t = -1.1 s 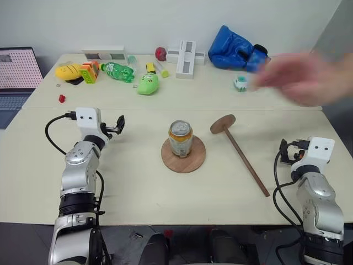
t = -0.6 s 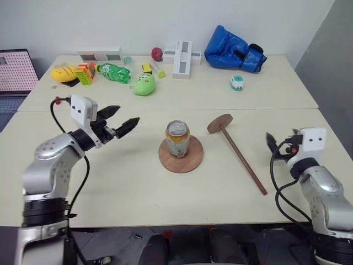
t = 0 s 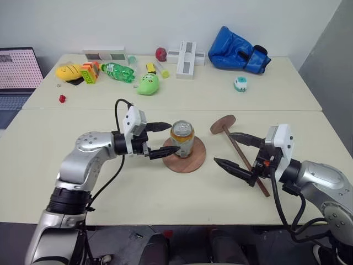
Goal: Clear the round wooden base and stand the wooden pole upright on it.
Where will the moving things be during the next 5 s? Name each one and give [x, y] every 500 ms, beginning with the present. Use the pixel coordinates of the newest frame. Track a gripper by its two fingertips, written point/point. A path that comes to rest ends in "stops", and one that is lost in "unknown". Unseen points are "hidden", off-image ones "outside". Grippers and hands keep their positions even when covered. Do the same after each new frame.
orange and silver drink can: [182, 139] [181, 137] [179, 135] [98, 96] [76, 107] [72, 109] [69, 112] stops
wooden pole with disc top: [234, 145] [234, 145] [234, 145] [234, 145] [234, 145] [234, 145] [234, 145] [234, 145] [234, 145] [227, 131] [201, 88]
left gripper: [172, 125]/[180, 148] [175, 123]/[186, 143] [176, 120]/[189, 137] [86, 88]/[107, 89] [64, 99]/[83, 98] [95, 105]/[115, 111] [136, 113]/[153, 131] [178, 149]/[186, 178] [182, 152]/[191, 182] [177, 153]/[188, 180] [156, 157]/[172, 179]
right gripper: [213, 158]/[228, 135] [210, 160]/[225, 134] [208, 157]/[224, 131] [201, 154]/[216, 126] [197, 155]/[210, 127] [211, 152]/[223, 130] [228, 147]/[239, 133] [225, 149]/[230, 143] [226, 153]/[232, 145] [222, 141]/[226, 134] [191, 103]/[195, 100]

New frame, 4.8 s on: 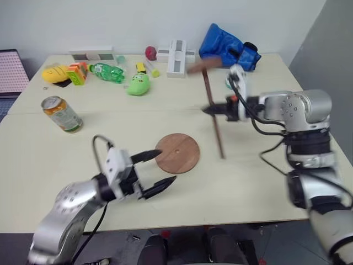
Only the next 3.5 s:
orange and silver drink can: [62, 114] [73, 110] [70, 112] [70, 112] [71, 112] [75, 113] stops
wooden pole with disc top: [210, 97] [186, 75] [185, 86] [186, 90] [181, 98] [177, 103] [178, 104] [182, 105]
left gripper: [163, 151]/[177, 176] [146, 165]/[164, 184] [147, 162]/[164, 183] [146, 161]/[163, 182] [145, 161]/[163, 181] [145, 160]/[163, 180] [147, 159]/[165, 180] [149, 159]/[165, 179]
right gripper: [202, 110]/[206, 107] [174, 92]/[179, 89] [173, 100]/[178, 98] [174, 104]/[179, 102] [171, 113]/[176, 110] [169, 119]/[174, 115] [172, 126]/[181, 117] [176, 142]/[189, 125]

